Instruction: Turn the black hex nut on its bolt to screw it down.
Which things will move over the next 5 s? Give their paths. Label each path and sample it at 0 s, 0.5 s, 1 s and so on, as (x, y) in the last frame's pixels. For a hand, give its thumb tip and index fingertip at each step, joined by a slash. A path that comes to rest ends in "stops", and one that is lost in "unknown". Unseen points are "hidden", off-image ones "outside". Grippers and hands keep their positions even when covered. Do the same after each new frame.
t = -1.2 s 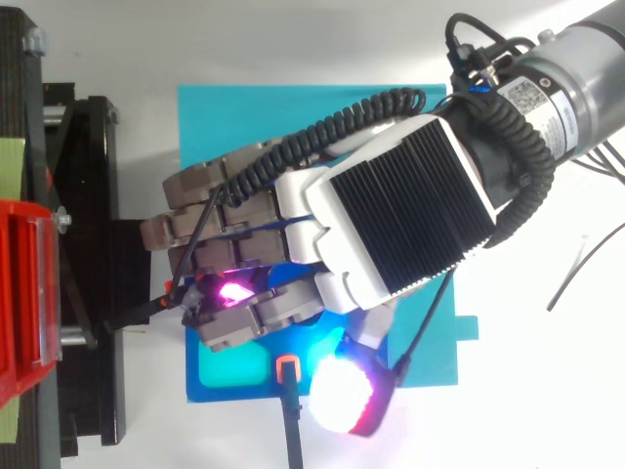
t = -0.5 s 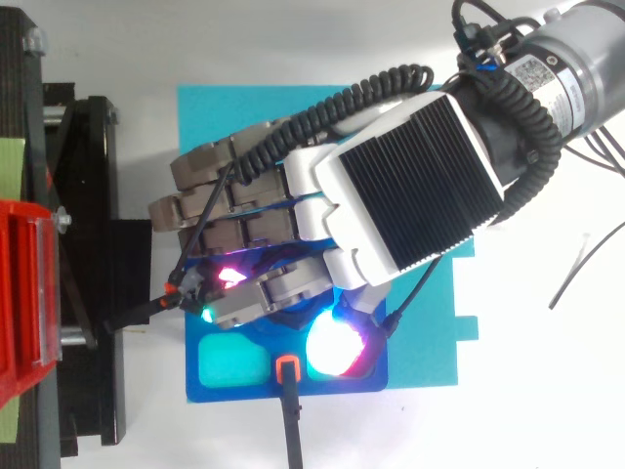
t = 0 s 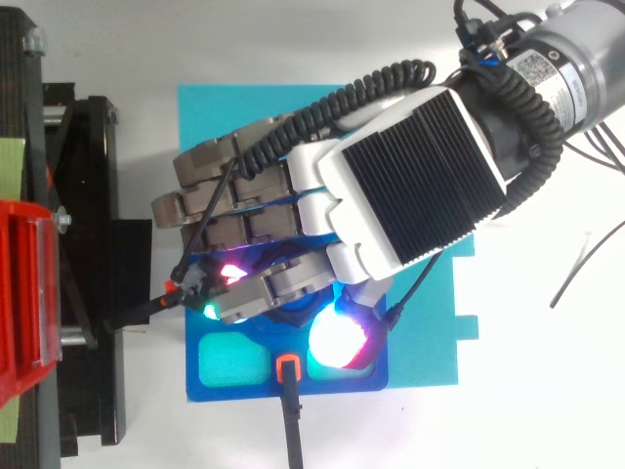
five-fingered robot hand: (333, 339)/(233, 297) (332, 334)/(233, 294) (335, 333)/(232, 297) (330, 342)/(229, 307) (324, 342)/(224, 289) (325, 342)/(223, 287) (324, 342)/(224, 287) (324, 342)/(224, 289) (323, 345)/(214, 291) (321, 365)/(179, 307) (366, 369)/(208, 300)

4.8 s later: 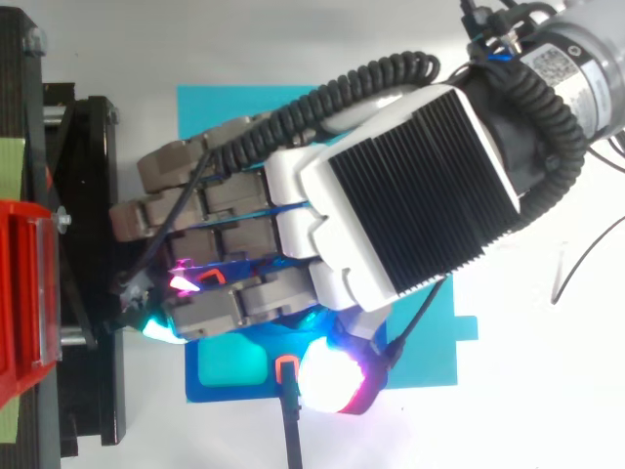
five-fingered robot hand: (326, 379)/(171, 320) (425, 354)/(264, 270) (524, 328)/(358, 220) (603, 309)/(432, 184) (601, 314)/(431, 207) (602, 319)/(431, 227) (614, 327)/(433, 239) (619, 330)/(434, 243) stops

